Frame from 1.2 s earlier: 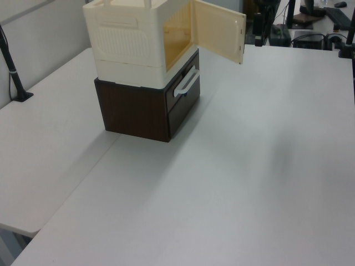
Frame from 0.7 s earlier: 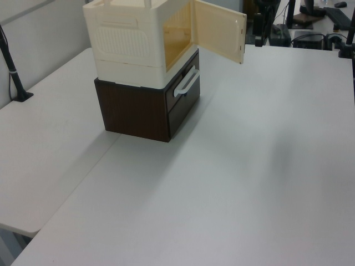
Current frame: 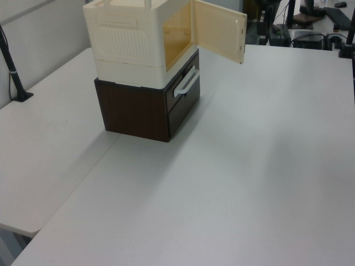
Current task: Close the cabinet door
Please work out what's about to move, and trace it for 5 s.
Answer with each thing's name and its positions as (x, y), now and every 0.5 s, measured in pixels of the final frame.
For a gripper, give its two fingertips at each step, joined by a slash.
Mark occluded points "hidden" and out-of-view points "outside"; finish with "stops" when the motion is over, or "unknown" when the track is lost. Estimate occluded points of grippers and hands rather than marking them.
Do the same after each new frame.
cream cabinet door with orange handle: (220, 30) (220, 30) (217, 32) (208, 33) (195, 35) (181, 35) stops
gripper: (264, 42)/(263, 45) (261, 41)/(261, 41) (247, 34)/(247, 34) (228, 29)/(228, 29) (196, 25)/(196, 25) (195, 27)/(195, 27) (183, 24)/(183, 24) (183, 24)/(183, 24) (203, 39)/(203, 39) (243, 44)/(243, 45) (263, 40)/(262, 42)

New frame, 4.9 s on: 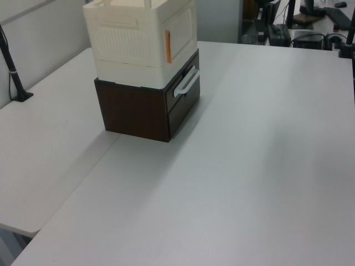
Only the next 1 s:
gripper: (262, 40)/(262, 41) (266, 34)/(261, 43) (267, 30)/(261, 42)

